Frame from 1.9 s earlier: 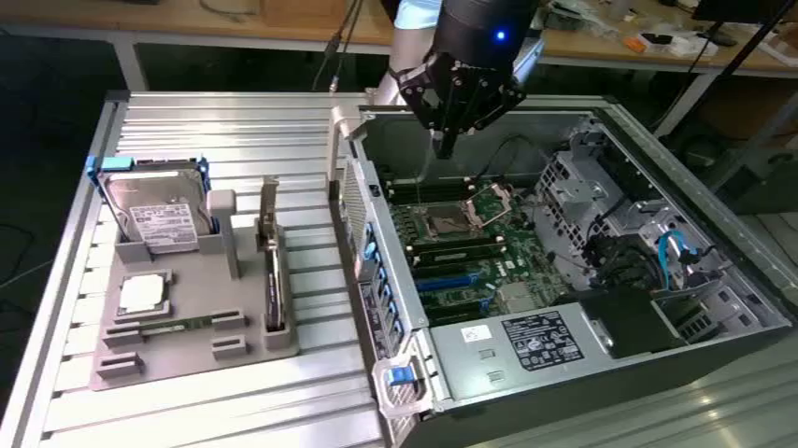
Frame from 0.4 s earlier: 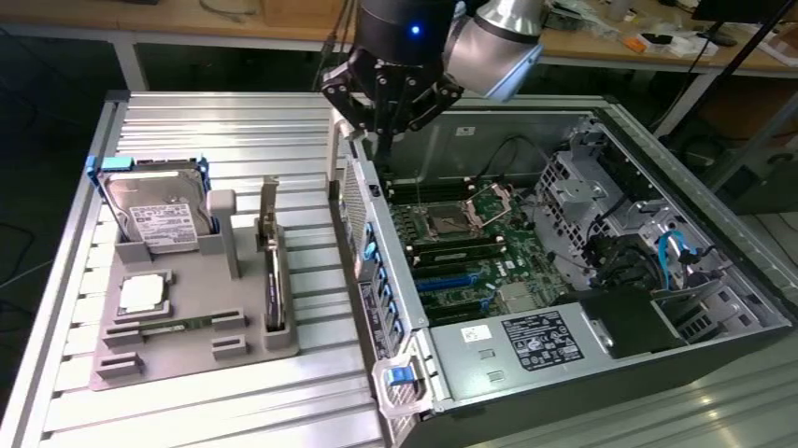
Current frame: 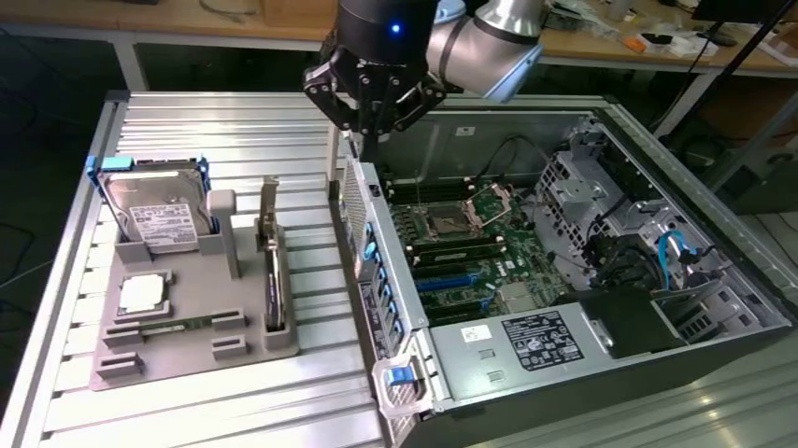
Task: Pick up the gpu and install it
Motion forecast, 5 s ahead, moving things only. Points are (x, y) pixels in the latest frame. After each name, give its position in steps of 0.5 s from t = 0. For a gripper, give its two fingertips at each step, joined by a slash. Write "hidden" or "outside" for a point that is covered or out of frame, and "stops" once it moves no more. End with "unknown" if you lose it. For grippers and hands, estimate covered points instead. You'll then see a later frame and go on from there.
gripper: (366, 156)/(365, 156) (342, 157)/(342, 157) (318, 159)/(317, 159) (288, 161)/(287, 161) (261, 162)/(261, 162) (249, 163)/(249, 163) (249, 163)/(248, 163) (249, 163)/(248, 163) (266, 163)/(231, 163) (275, 161)/(221, 162) (284, 160)/(210, 162)

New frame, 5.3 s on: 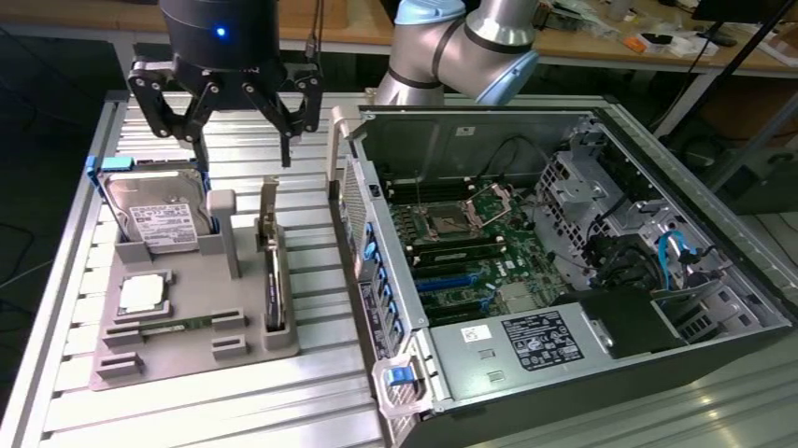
gripper: (283, 161)/(210, 166) (281, 165)/(209, 174) (281, 173)/(210, 183) (281, 184)/(212, 195) (276, 194)/(221, 203) (277, 201)/(224, 211) (277, 208)/(229, 217) (273, 217)/(236, 224) (274, 224)/(238, 232) (275, 229)/(239, 235) (276, 233)/(240, 239)

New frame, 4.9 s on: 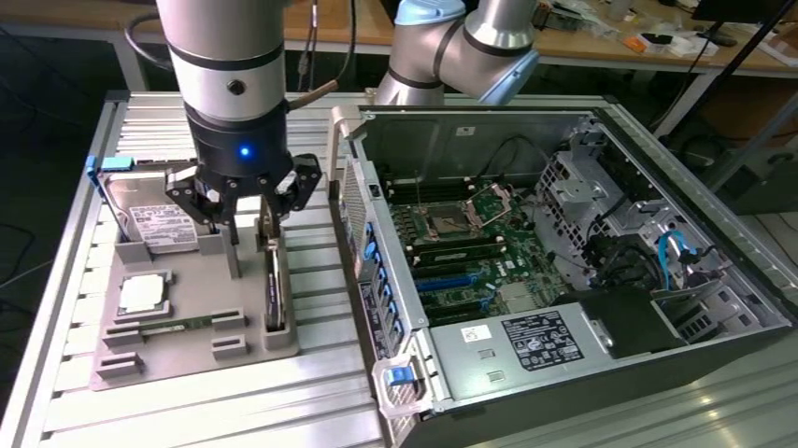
gripper: (276, 232)/(239, 238) (277, 238)/(241, 244) (280, 243)/(245, 249) (288, 248)/(253, 254) (289, 255)/(255, 260) (290, 260)/(256, 265) (290, 265)/(257, 269) stops

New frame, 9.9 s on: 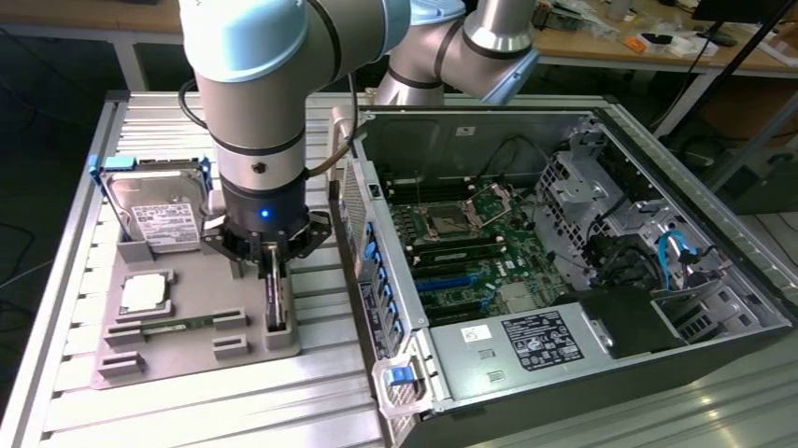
graphics card with metal bracket: (272, 265) (272, 263) (272, 260) (272, 256) (272, 252) (272, 248) (271, 243) (271, 236) (270, 229) (269, 220) (269, 212)
gripper: (286, 270)/(271, 271) (286, 267)/(271, 269) (286, 264)/(270, 265) (285, 260)/(270, 261) (285, 255)/(269, 256) (284, 250)/(269, 251) (284, 245)/(268, 246) (283, 238)/(267, 239) (283, 230)/(266, 231) (282, 222)/(265, 223) (281, 213)/(264, 214)

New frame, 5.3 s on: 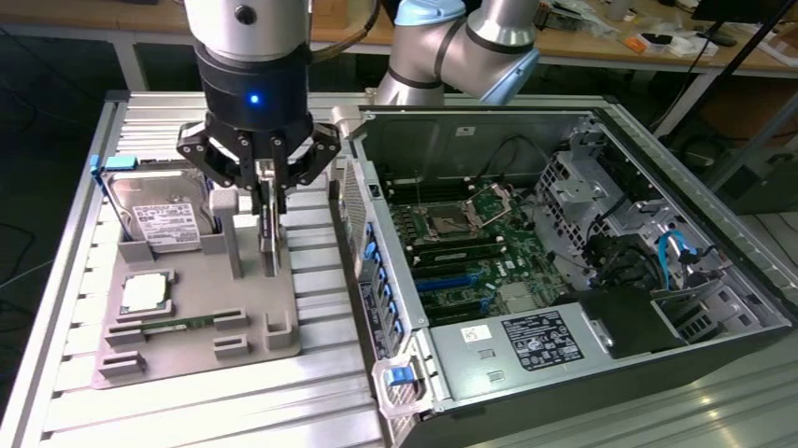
graphics card with metal bracket: (268, 207) (267, 199) (266, 191) (265, 182) (264, 173) (263, 164) (262, 154) (267, 148) (293, 146) (315, 145) (333, 144)
gripper: (281, 208)/(263, 209) (280, 200)/(262, 201) (280, 189)/(261, 190) (279, 179)/(259, 180) (278, 170)/(258, 170) (278, 159)/(257, 160) (277, 148)/(256, 149) (285, 143)/(264, 143) (306, 142)/(285, 142) (323, 141)/(303, 142) (342, 141)/(322, 141)

